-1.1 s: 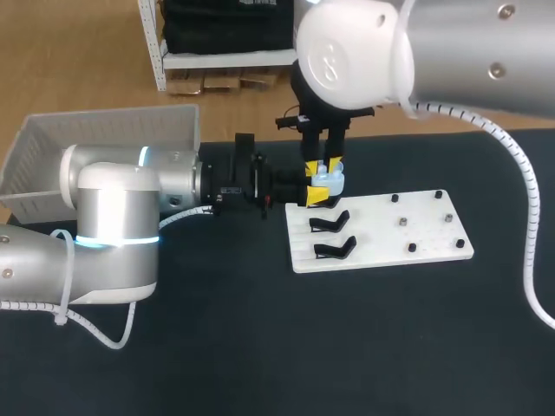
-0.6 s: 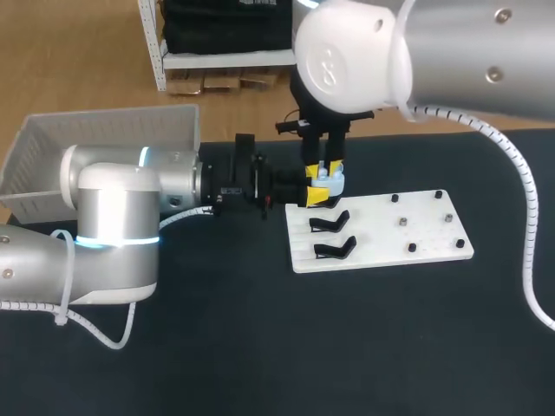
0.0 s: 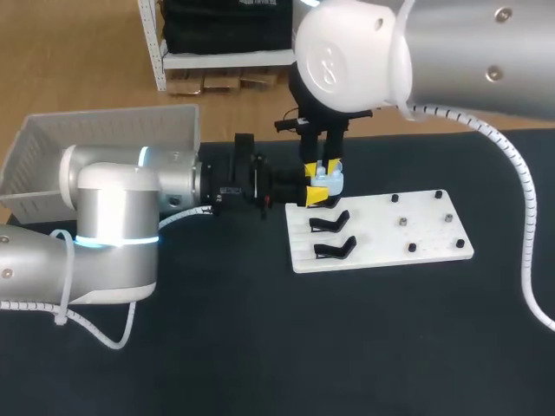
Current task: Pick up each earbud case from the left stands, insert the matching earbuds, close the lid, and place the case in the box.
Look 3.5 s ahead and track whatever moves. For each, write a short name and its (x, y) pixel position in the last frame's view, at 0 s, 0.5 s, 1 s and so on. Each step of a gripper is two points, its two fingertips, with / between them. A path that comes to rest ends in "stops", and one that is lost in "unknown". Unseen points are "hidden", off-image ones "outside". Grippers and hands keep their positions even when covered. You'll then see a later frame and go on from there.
light blue earbud case: (328, 179) (328, 179) (328, 179) (328, 179) (328, 180) (320, 177) (273, 163) (220, 151)
robot's left gripper: (326, 182)/(327, 191) (326, 182)/(327, 191) (326, 182)/(327, 191) (326, 182)/(327, 191) (326, 182)/(327, 191) (326, 182)/(327, 191) (275, 162)/(278, 170) (181, 146)/(187, 152)
robot's right gripper: (318, 175)/(327, 173) (307, 174)/(329, 170) (312, 151)/(349, 149) (327, 154)/(380, 156) (332, 167)/(386, 168) (342, 147)/(397, 153) (364, 141)/(419, 151) (364, 141)/(420, 152)

